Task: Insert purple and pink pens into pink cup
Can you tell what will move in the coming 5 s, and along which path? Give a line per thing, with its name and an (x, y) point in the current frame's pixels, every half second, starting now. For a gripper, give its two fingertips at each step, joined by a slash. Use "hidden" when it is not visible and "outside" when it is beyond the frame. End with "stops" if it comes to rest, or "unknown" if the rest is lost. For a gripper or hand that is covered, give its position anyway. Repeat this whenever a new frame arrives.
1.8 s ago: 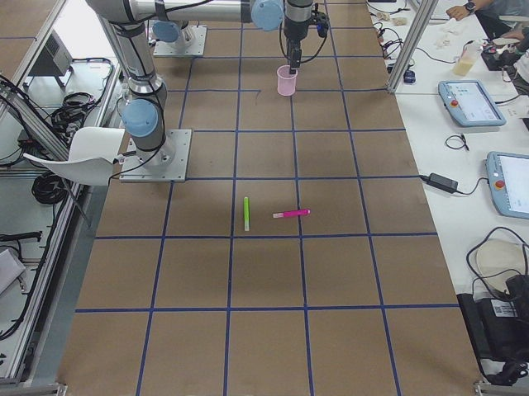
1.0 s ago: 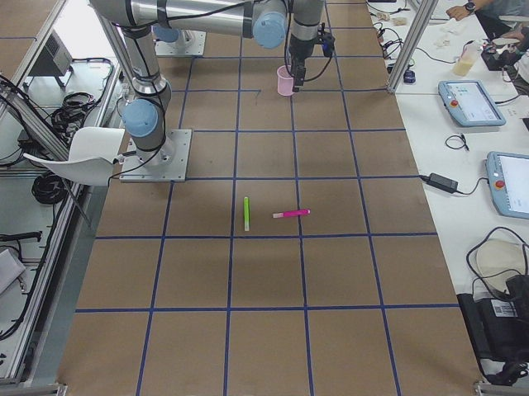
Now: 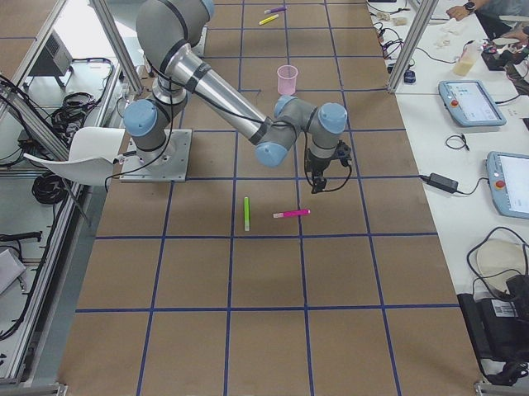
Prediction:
pink pen: (292, 214) (292, 214) (292, 214) (292, 214) (292, 214) (294, 210) (293, 188) (289, 142) (285, 95) (288, 74) (292, 56)
right gripper: (315, 193)/(319, 188) (312, 208)/(315, 201) (310, 217)/(312, 210) (309, 216)/(311, 210) (308, 215)/(309, 210) (311, 211)/(312, 207) (310, 187)/(311, 183) (303, 137)/(304, 134) (296, 86)/(298, 84) (297, 65)/(299, 62) (298, 47)/(301, 44)

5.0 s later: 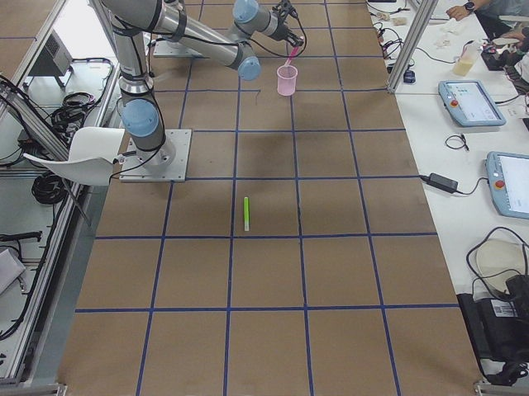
pink pen: (292, 55) (292, 62) (290, 68) (288, 74) stops
purple pen: hidden hidden hidden hidden (289, 19) (290, 38) (290, 55) (290, 62) (289, 69) (289, 73) (288, 77)
right gripper: (298, 45)/(301, 43) (298, 52)/(301, 50) (304, 57)/(306, 54) (310, 61)/(313, 57) (313, 66)/(316, 61) (311, 72)/(314, 67) (308, 77)/(311, 72) (300, 76)/(302, 71) (292, 76)/(294, 71) stops
left gripper: outside outside outside outside (298, 17)/(299, 14) (297, 34)/(299, 32) (297, 50)/(298, 48) (295, 55)/(297, 53) (294, 61)/(296, 58) outside outside

